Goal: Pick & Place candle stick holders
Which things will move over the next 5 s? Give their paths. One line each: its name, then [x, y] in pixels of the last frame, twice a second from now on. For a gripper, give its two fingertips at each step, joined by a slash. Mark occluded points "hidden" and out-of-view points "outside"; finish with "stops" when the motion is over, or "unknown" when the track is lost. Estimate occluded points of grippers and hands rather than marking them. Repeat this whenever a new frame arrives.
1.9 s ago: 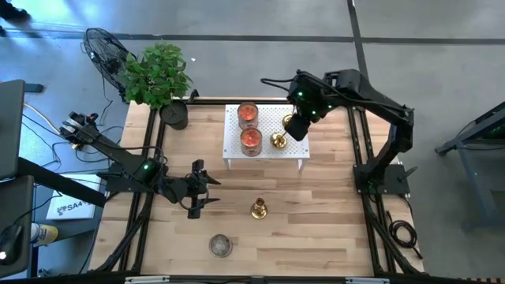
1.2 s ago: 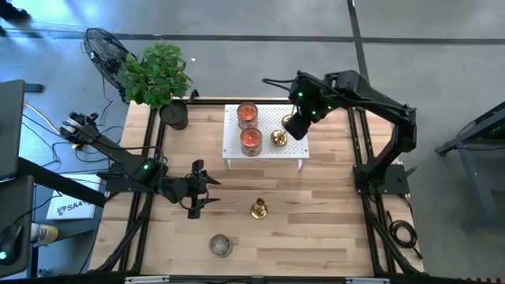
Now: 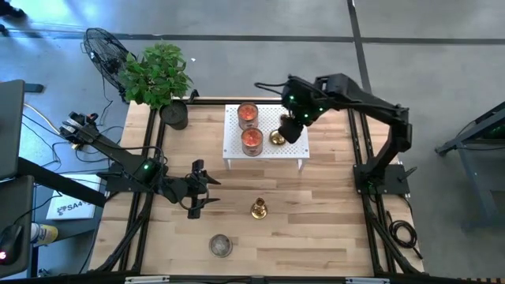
robot's left gripper: [221, 185]/[220, 199] [221, 185]/[220, 199] [221, 185]/[220, 199] [221, 185]/[220, 199] [221, 185]/[221, 199] [220, 190]/[218, 205] [219, 197]/[216, 211] [213, 204]/[214, 215] [218, 216]/[219, 227] [215, 216]/[218, 229] [215, 230]/[219, 243]
robot's right gripper: [287, 129]/[292, 124] [293, 139]/[297, 134] [302, 168]/[305, 162] [307, 193]/[310, 185] [304, 192]/[308, 185] [302, 191]/[306, 184] [301, 190]/[305, 183] [299, 193]/[303, 187] [299, 196]/[303, 189] [299, 200]/[302, 193] [298, 204]/[301, 197]

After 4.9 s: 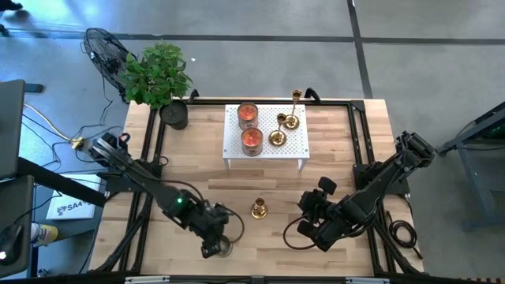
robot's right gripper: [298, 203]/[301, 196] [297, 211]/[300, 204] [294, 215]/[297, 208] [294, 217]/[297, 209] [294, 219]/[296, 211] stops

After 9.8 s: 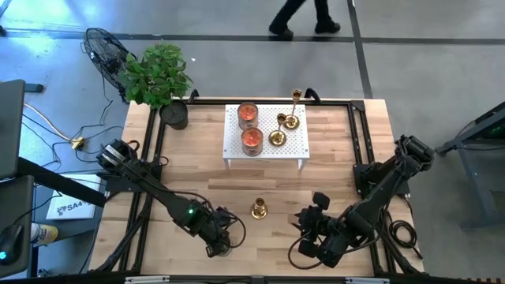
grey glass candle jar: [221, 245] [217, 235] [214, 224] [231, 179] [234, 134] [231, 132] [229, 131] [230, 132] [232, 134] stops
robot's left gripper: [217, 229]/[219, 235] [218, 231]/[218, 232] [216, 212]/[216, 213] [229, 159]/[229, 159] [226, 120]/[226, 120] [217, 104]/[217, 104] [222, 115]/[222, 115] [225, 121]/[225, 121] [228, 120]/[228, 120] [229, 120]/[229, 120] [232, 119]/[233, 119]
robot's right gripper: [293, 223]/[295, 216] [293, 223]/[295, 215] [293, 223]/[295, 215] [282, 243]/[282, 234] [282, 241]/[281, 232] [284, 224]/[284, 215] [284, 215]/[284, 206] [284, 212]/[285, 203] stops

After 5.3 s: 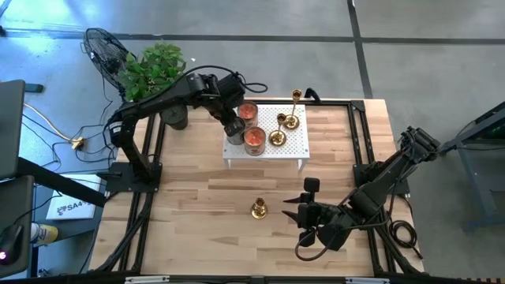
robot's left gripper: [232, 117]/[233, 118] [232, 117]/[233, 117] [227, 114]/[228, 114] [231, 122]/[231, 123] [234, 123]/[234, 123] [234, 122]/[234, 123] [234, 122]/[235, 123] [232, 118]/[235, 123] [234, 114]/[236, 119] [240, 127]/[242, 132] [238, 175]/[232, 180]

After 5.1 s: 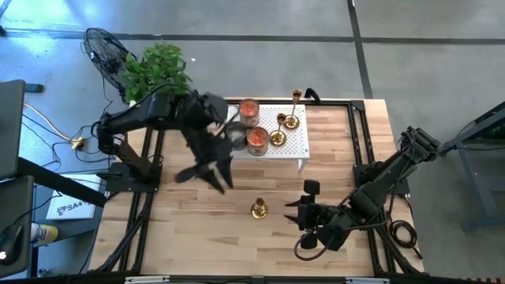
brass candlestick: [259, 208] [259, 208] [259, 208] [259, 208] [259, 208] [259, 208] [259, 208] [259, 209] [264, 208] [277, 197] [300, 156]
robot's left gripper: [234, 186]/[227, 191] [224, 221]/[217, 227] [245, 218]/[241, 225] [245, 216]/[242, 223] [234, 223]/[233, 231] [226, 220]/[226, 228] [221, 229]/[221, 237] [220, 229]/[220, 237] [220, 229]/[220, 237] [220, 229]/[219, 238] [218, 250]/[216, 258]
robot's right gripper: [285, 215]/[286, 207] [286, 218]/[286, 209] [287, 220]/[288, 212] [277, 223]/[278, 213] [266, 218]/[270, 205] [255, 215]/[260, 202] [253, 210]/[258, 198] [256, 207]/[256, 205] [257, 210]/[257, 209] [275, 199]/[276, 198] [303, 156]/[304, 154]

